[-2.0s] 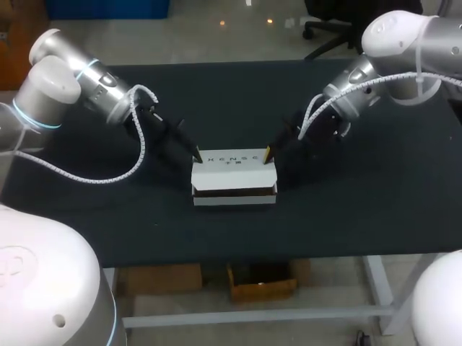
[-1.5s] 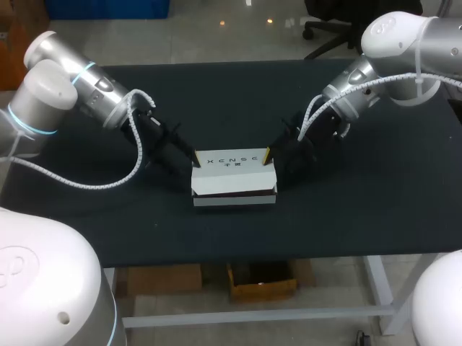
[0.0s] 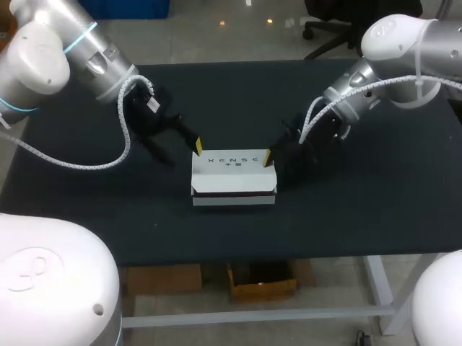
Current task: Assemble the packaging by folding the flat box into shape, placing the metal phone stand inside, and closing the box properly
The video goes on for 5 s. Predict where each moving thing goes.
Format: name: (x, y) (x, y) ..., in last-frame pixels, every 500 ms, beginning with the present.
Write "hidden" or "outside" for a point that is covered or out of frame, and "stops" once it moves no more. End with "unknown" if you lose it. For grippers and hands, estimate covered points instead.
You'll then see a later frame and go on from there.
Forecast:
robot's left gripper: (183, 154) (188, 158) (191, 161) (194, 164) (205, 171) (209, 170) (210, 170) (210, 170) (214, 173) stops

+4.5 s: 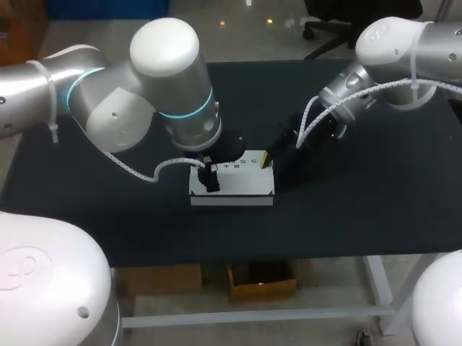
robot's left gripper: (215, 172) (215, 171) (217, 171) (218, 176) (219, 179) (219, 180) (220, 180) (219, 180) (219, 180) (217, 178) (205, 170)
robot's right gripper: (272, 170) (272, 171) (272, 170) (272, 171) (274, 171) (285, 170) (277, 172) (269, 176) (267, 179) stops

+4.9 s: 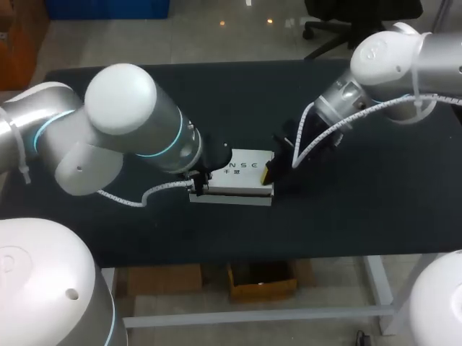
robot's left gripper: (208, 171) (203, 170) (203, 172) (201, 178) (200, 181) (199, 182) (198, 182) (197, 184) (200, 181) (204, 187) (208, 195)
robot's right gripper: (268, 181) (270, 180) (271, 180) (271, 181) (271, 185) (270, 181) (270, 183) (268, 188) (276, 175) (307, 162) (329, 162)

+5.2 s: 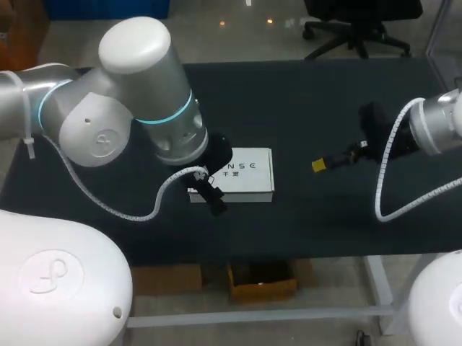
white cardboard box: (232, 174) (232, 174) (232, 174) (232, 174) (232, 174) (232, 174) (232, 170) (232, 160) (230, 142) (227, 123) (223, 103)
robot's left gripper: (208, 195) (216, 203) (228, 215) (231, 216) (231, 214) (228, 205) (232, 198) (233, 182) (231, 162) (228, 140) (223, 119)
robot's right gripper: (329, 164) (342, 160) (357, 148) (357, 142) (357, 139) (354, 134) stops

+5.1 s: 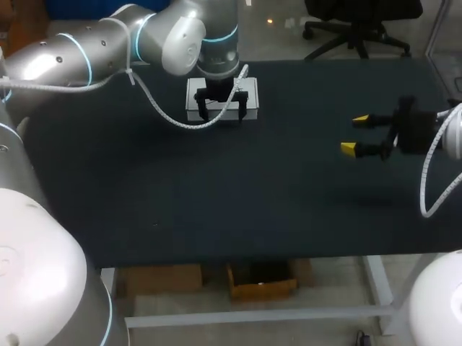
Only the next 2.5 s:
white cardboard box: (222, 99) (222, 89) stops
robot's left gripper: (223, 115) (222, 104) (218, 110) (202, 125) (188, 135) (177, 132)

